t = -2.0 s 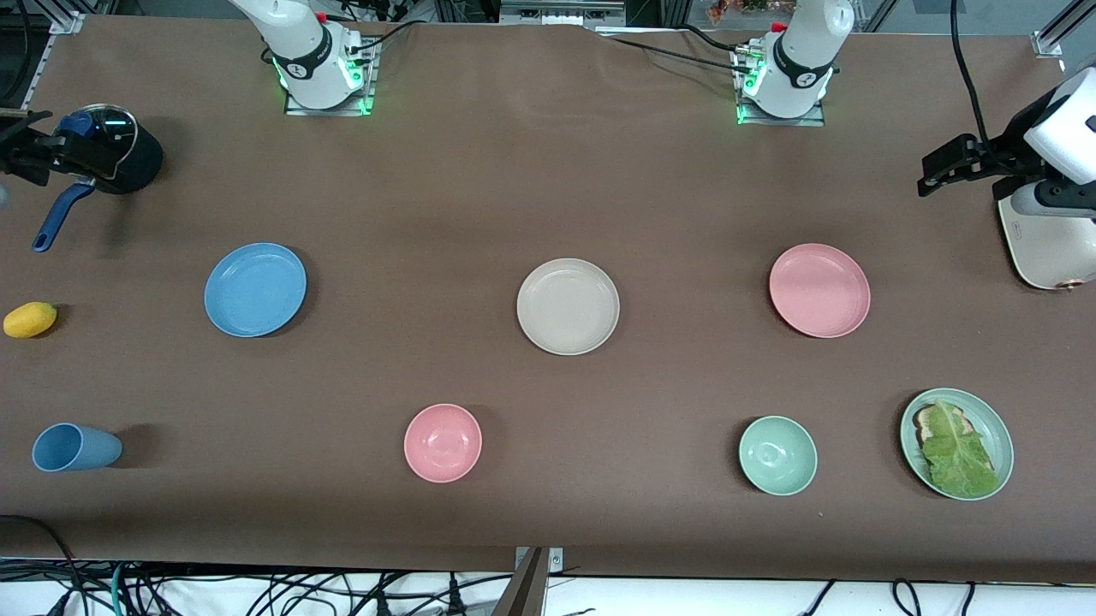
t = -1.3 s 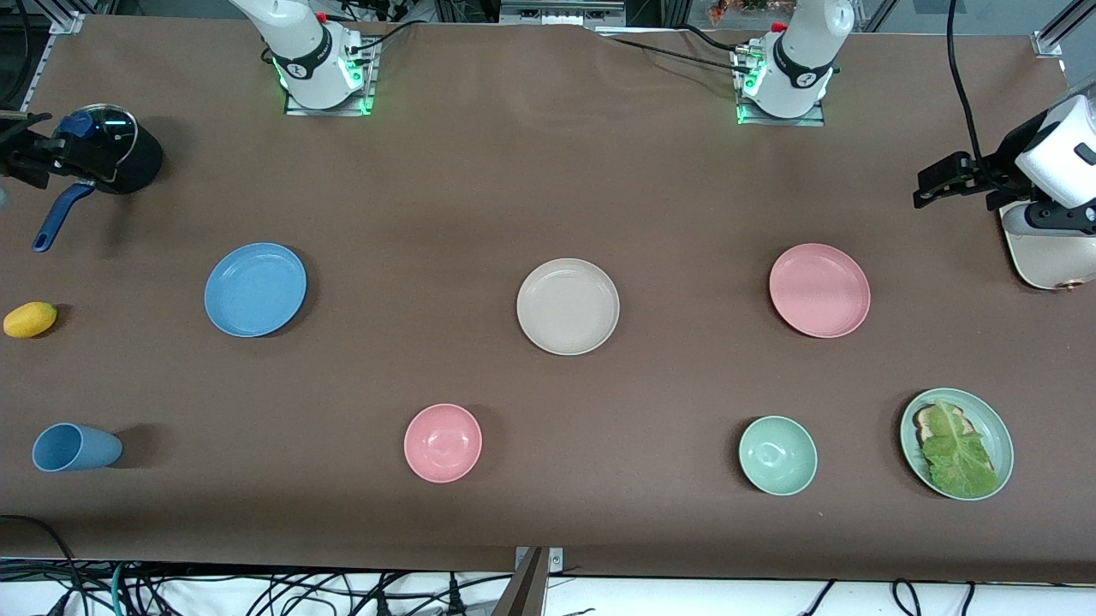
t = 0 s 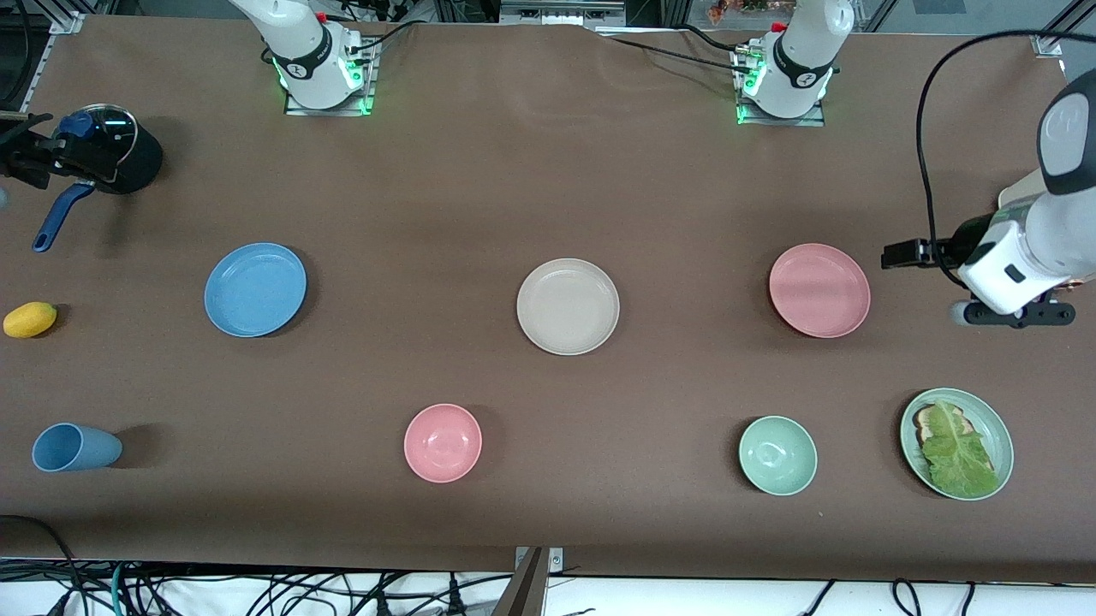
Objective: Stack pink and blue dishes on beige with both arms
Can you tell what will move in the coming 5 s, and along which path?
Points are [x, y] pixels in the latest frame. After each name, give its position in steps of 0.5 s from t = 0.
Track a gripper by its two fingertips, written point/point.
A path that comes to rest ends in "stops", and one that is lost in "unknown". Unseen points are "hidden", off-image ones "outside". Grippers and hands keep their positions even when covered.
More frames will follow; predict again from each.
robot's left gripper: [886, 260]/[946, 261] [907, 298]/[955, 297] [883, 311]/[920, 314] [862, 300]/[898, 306] [854, 283]/[890, 291] [861, 281]/[894, 290] [854, 288]/[887, 296] [852, 293]/[880, 300] [849, 296]/[878, 303] [856, 301]/[864, 303] [859, 302]/[861, 303]

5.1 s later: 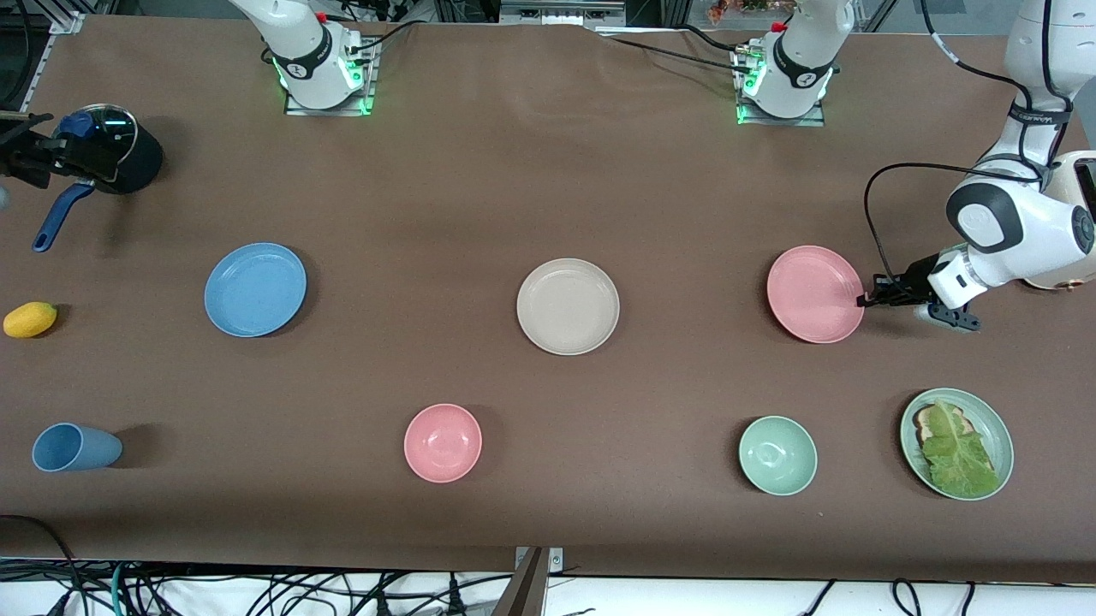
pink plate: [815, 294] [797, 313] [735, 318] [676, 315] [615, 310] [576, 300] [565, 294] [571, 305] stops
robot's left gripper: [860, 303]/[861, 303] [849, 321]/[851, 321] [783, 321]/[785, 321] [724, 312]/[726, 312] [663, 300]/[665, 300] [624, 288]/[626, 288] [610, 281]/[611, 281] [617, 289]/[620, 288] [610, 296]/[639, 289] [662, 310]/[707, 307] [742, 324]/[794, 331]
robot's right gripper: [49, 182]/[119, 186] [49, 182]/[119, 186] [49, 182]/[119, 186] [49, 182]/[119, 186] [49, 182]/[119, 186] [49, 182]/[119, 186] [49, 182]/[119, 186] [49, 182]/[119, 186] [49, 182]/[119, 186] [47, 195]/[110, 205] [88, 248]/[139, 259]

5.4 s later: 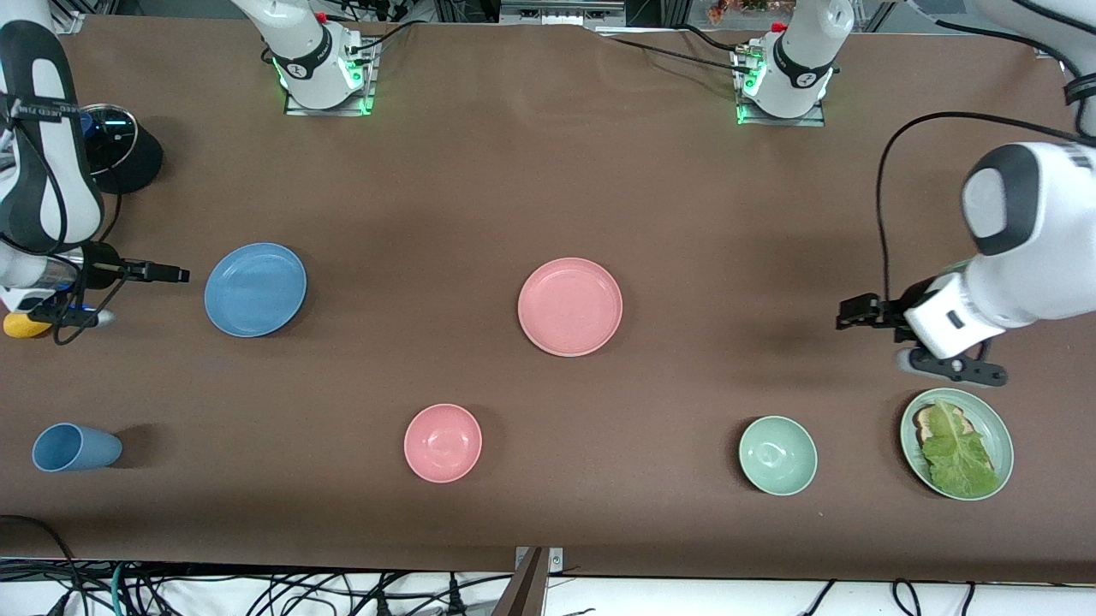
blue plate: [255, 289] [255, 289] [255, 289] [257, 294] [260, 304] [361, 303] [481, 306] [543, 312] [558, 309] [570, 306] [570, 306]
robot's left gripper: [841, 322]/[895, 334] [882, 294]/[939, 303] [913, 265]/[978, 266] [917, 224]/[986, 228] [914, 215]/[982, 220] [935, 207]/[1000, 205] [955, 188]/[1024, 192] [953, 185]/[1022, 190] [952, 201]/[1025, 204] [929, 234]/[997, 238] [910, 244]/[977, 249]
robot's right gripper: [145, 272]/[185, 276] [174, 281]/[205, 280] [199, 283]/[218, 283] [210, 287]/[211, 288] [213, 295]/[215, 295] [305, 295]/[307, 295] [431, 295]/[432, 295] [510, 298]/[512, 298] [517, 294]/[524, 295] [490, 296]/[528, 301] [328, 299]/[382, 308]

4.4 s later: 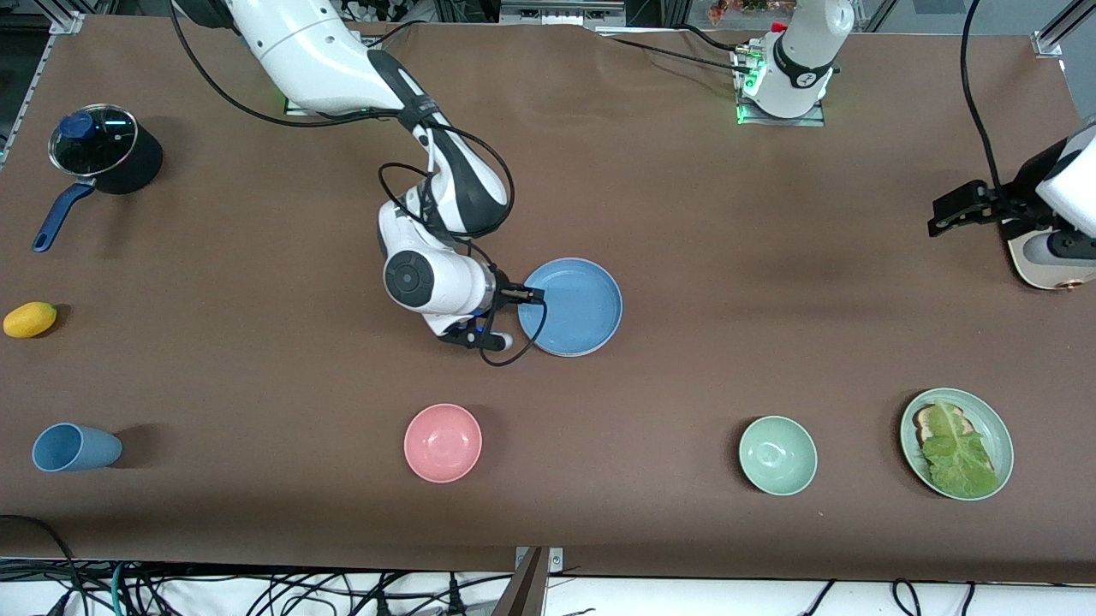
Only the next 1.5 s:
robot's left gripper: [933, 228]/[1002, 231] [913, 245]/[980, 250] stops
robot's right gripper: [502, 292]/[535, 297] [355, 303]/[407, 312] [165, 254]/[225, 261] [76, 212]/[140, 220]

